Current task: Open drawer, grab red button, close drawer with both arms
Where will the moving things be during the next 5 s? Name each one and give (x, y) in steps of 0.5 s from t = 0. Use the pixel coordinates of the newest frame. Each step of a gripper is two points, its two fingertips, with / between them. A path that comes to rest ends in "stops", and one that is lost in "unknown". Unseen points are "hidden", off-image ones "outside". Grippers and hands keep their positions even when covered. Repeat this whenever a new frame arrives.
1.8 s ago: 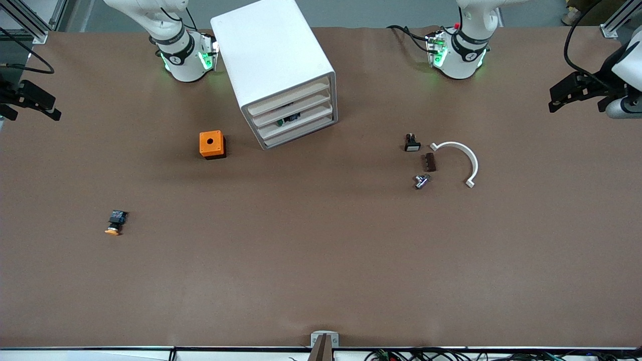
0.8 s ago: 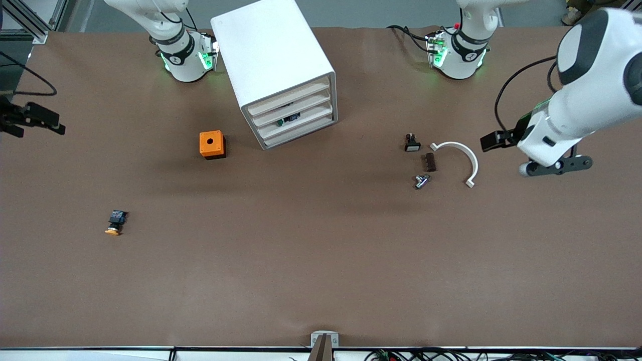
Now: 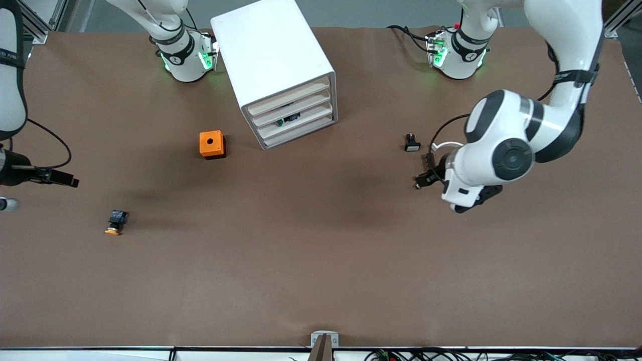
white drawer: (275, 66) (275, 66) (275, 66) (275, 66) (275, 66) (275, 66) (282, 86) (292, 110) (296, 118) stops
red button with black body: hidden hidden hidden hidden hidden hidden (292, 123) (298, 135) (301, 142) stops
robot's left gripper: (421, 177)/(448, 163) (381, 170)/(398, 146) (357, 156)/(361, 128) (333, 142)/(330, 118) (311, 115)/(307, 102) (306, 104)/(304, 97) (310, 113)/(309, 110) (326, 140)/(326, 137) (332, 155)/(330, 143) (351, 177)/(348, 153) (397, 203)/(393, 175)
robot's right gripper: (46, 180)/(76, 184) (112, 173)/(137, 187) (200, 153)/(221, 175) (201, 130)/(222, 154) (202, 130)/(222, 155) (215, 130)/(234, 156) (220, 132)/(239, 157) (232, 128)/(249, 154) (268, 119)/(285, 144) (294, 124)/(310, 148) (302, 131)/(318, 152)

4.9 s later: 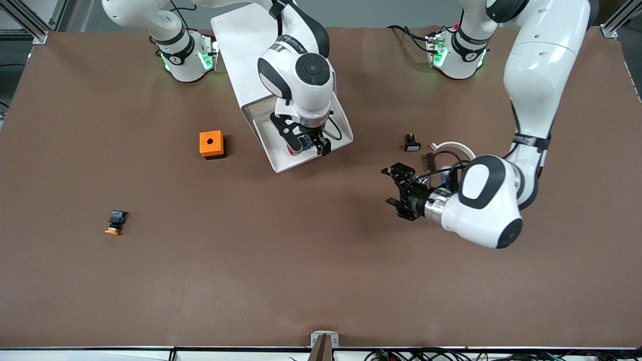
white drawer: (296, 119) (296, 119) (296, 119) (296, 119) (296, 119) (296, 119) (296, 119) (296, 119) (294, 116) (291, 107) (284, 91)
red button with black body: (301, 143) (301, 143) (301, 143) (301, 143) (296, 149) (275, 169) (240, 185) (204, 201) (176, 215) (158, 226) (151, 231)
robot's left gripper: (389, 199)/(385, 172) (420, 209)/(418, 177) (438, 211)/(439, 177) (444, 210)/(452, 176) (448, 205)/(464, 175) (444, 200)/(466, 174) (402, 201)/(427, 181) (366, 195)/(391, 181) (337, 181)/(363, 170) (317, 159)/(342, 148) (303, 137)/(326, 127)
robot's right gripper: (302, 130)/(319, 152) (299, 131)/(316, 153) (297, 130)/(313, 152) (297, 130)/(311, 149) (304, 138)/(312, 147) (273, 163)/(282, 173) (236, 180)/(248, 187) (198, 190)/(212, 194) (169, 205)/(182, 208) (146, 221)/(157, 224) (148, 223)/(159, 225)

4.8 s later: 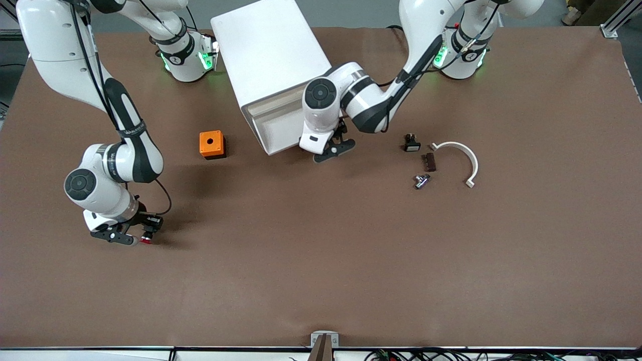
white drawer: (289, 102) (280, 78) (277, 71) (275, 67) stops
red button with black body: (148, 232) (153, 230) (159, 227) stops
robot's left gripper: (310, 148)/(334, 137) (296, 128)/(320, 117) (294, 124)/(317, 113) (317, 160)/(341, 145) (375, 192)/(399, 173) (439, 202)/(466, 183) (489, 182)/(524, 167) (514, 157)/(554, 146) (534, 135)/(577, 131) (531, 118)/(574, 114) (529, 114)/(572, 111)
robot's right gripper: (146, 224)/(157, 226) (150, 221)/(161, 224) (152, 217)/(167, 219) (142, 209)/(169, 213) (127, 192)/(158, 196) (81, 170)/(116, 174) (31, 152)/(69, 154) (19, 144)/(58, 147) (16, 130)/(56, 133) (18, 107)/(59, 108) (35, 102)/(75, 102)

